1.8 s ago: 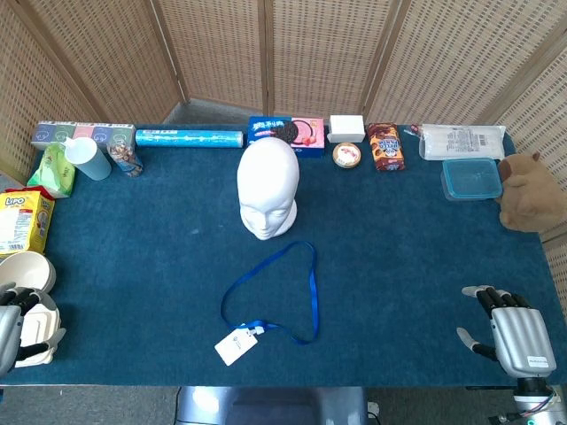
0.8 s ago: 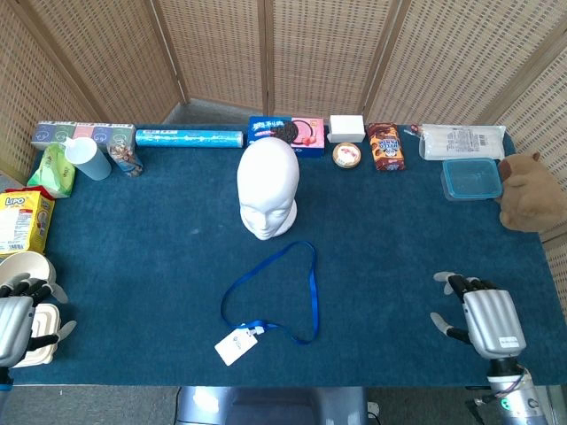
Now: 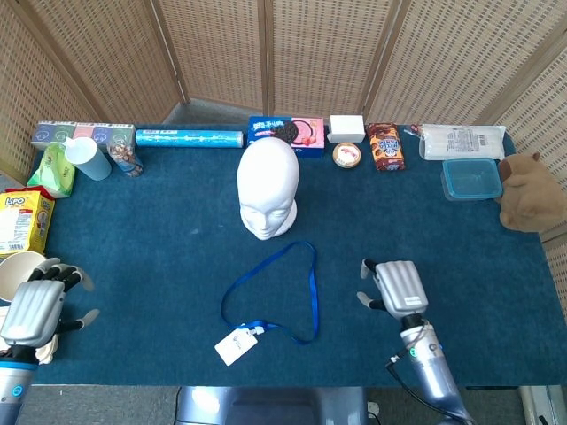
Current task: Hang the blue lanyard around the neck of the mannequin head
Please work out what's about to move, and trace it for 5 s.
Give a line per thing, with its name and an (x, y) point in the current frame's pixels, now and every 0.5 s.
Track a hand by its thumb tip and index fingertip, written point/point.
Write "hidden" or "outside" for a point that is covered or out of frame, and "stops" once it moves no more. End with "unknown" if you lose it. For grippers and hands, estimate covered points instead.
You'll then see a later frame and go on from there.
left hand: (98, 311)/(92, 290) (110, 305)/(105, 283) (116, 302)/(113, 280) (114, 304)/(111, 283) (113, 305)/(109, 285) (111, 306)/(108, 286) stops
right hand: (358, 293)/(362, 277) (337, 289)/(341, 273) (320, 285)/(324, 269) (311, 281)/(315, 265) (307, 277)/(311, 262) (307, 273)/(313, 261) (312, 269)/(317, 262) (317, 264)/(321, 259) (309, 263)/(314, 258) (308, 266)/(313, 259) (316, 265)/(320, 259)

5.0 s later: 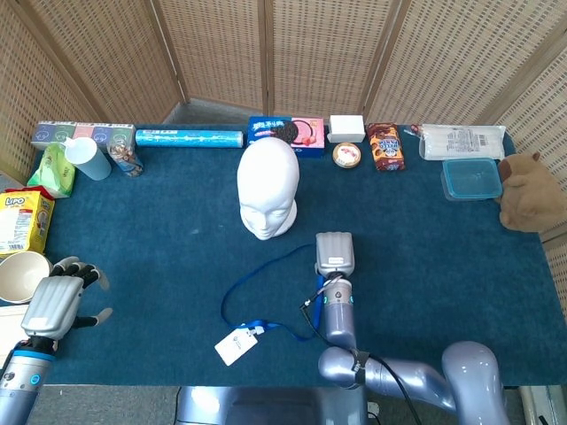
left hand: (112, 309)/(108, 290) (112, 310)/(108, 290) (109, 311)/(105, 290) (109, 311)/(105, 291) (107, 312)/(104, 291) (109, 312)/(104, 292) (110, 313)/(106, 292) (109, 311)/(105, 292) (110, 306)/(105, 285) (128, 293)/(125, 271) (175, 279)/(171, 259)
right hand: (316, 265)/(320, 259) (322, 260)/(326, 256) (321, 260)/(325, 255) (321, 258)/(326, 254) (322, 256)/(327, 252) (324, 254)/(328, 251) (321, 253)/(325, 251) (318, 255)/(322, 252) (316, 257)/(319, 252) (313, 261)/(316, 255) (313, 266)/(316, 259)

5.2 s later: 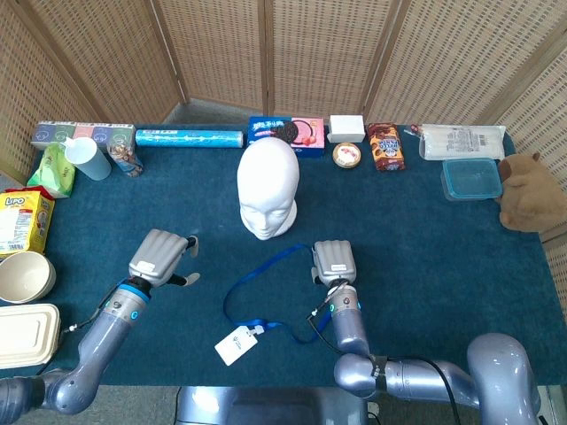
left hand: (198, 274)/(194, 256) (218, 279)/(216, 266) (233, 285)/(229, 273) (240, 287)/(236, 276) (242, 288)/(238, 277) (243, 288)/(239, 278) (240, 287)/(237, 278) (238, 283)/(236, 277) stops
right hand: (314, 268)/(316, 261) (317, 270)/(319, 264) (319, 272)/(321, 266) (321, 272)/(324, 267) (324, 272)/(326, 268) (325, 273)/(327, 268) (326, 273)/(329, 268) stops

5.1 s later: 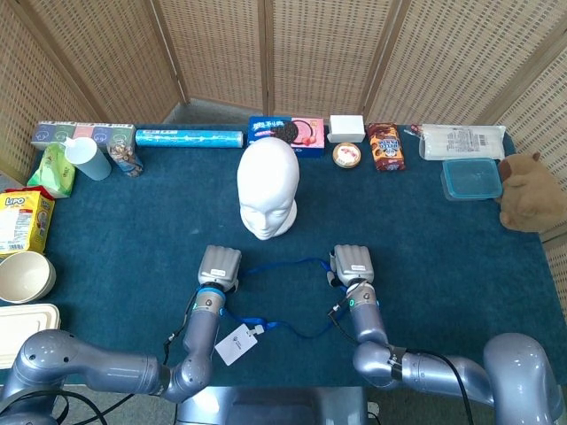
blue lanyard with white badge: (272, 311) (272, 311) (272, 311) (271, 307) (261, 298) (244, 281) (236, 255) (243, 231) (251, 212) (253, 208) (253, 200)
left hand: (237, 281)/(235, 277) (236, 279)/(234, 276) (234, 278)/(233, 275) (229, 268)/(228, 265) (217, 251)/(215, 247) (203, 237)/(201, 234) (196, 218)/(194, 214) (201, 201)/(200, 197) (208, 191)/(207, 187) (212, 190)/(211, 186) (214, 179)/(212, 176)
right hand: (329, 273)/(332, 269) (330, 273)/(332, 269) (330, 274)/(333, 269) (322, 274)/(325, 270) (306, 274)/(308, 270) (298, 269)/(300, 265) (296, 256)/(299, 251) (295, 231)/(297, 227) (298, 202)/(300, 198) (300, 182)/(302, 178) (301, 167)/(304, 163)

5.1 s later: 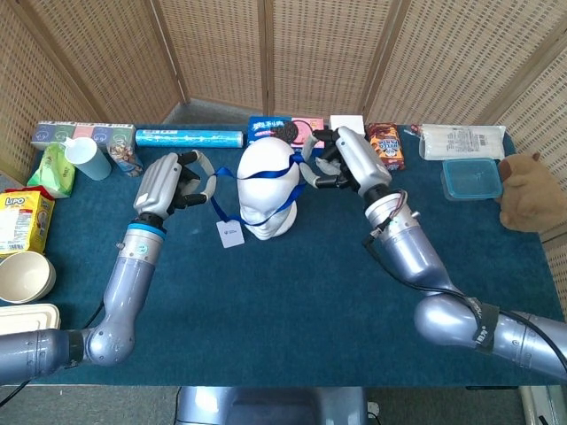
blue lanyard with white badge: (253, 198) (255, 191) (260, 186) (265, 184) (268, 183) (269, 182) (268, 182) (267, 181) (260, 215) (257, 232) (257, 232)
left hand: (214, 177)/(213, 174) (225, 167)/(223, 164) (229, 158)/(228, 156) (226, 158)/(224, 156) (221, 159)/(219, 157) (221, 157)/(219, 155) (225, 156)/(222, 153) (230, 157)/(227, 154) (237, 163)/(219, 130) (214, 175)/(188, 124) (170, 202)/(145, 148)
right hand: (301, 164)/(304, 160) (296, 150)/(299, 145) (309, 136)/(312, 132) (324, 137)/(326, 133) (335, 139)/(338, 135) (338, 141)/(341, 136) (330, 138)/(333, 133) (320, 137)/(322, 131) (315, 140)/(320, 115) (324, 149)/(332, 110) (354, 175)/(363, 133)

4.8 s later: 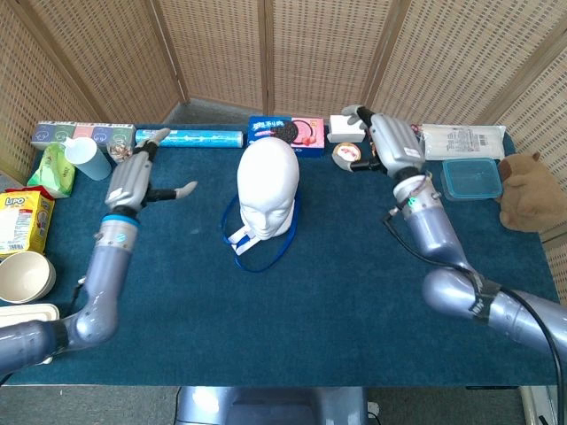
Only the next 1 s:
left hand: (196, 182)/(169, 130) (130, 230)/(108, 174) (89, 274)/(73, 224)
right hand: (333, 155)/(342, 112) (384, 205)/(393, 164) (441, 254)/(451, 221)

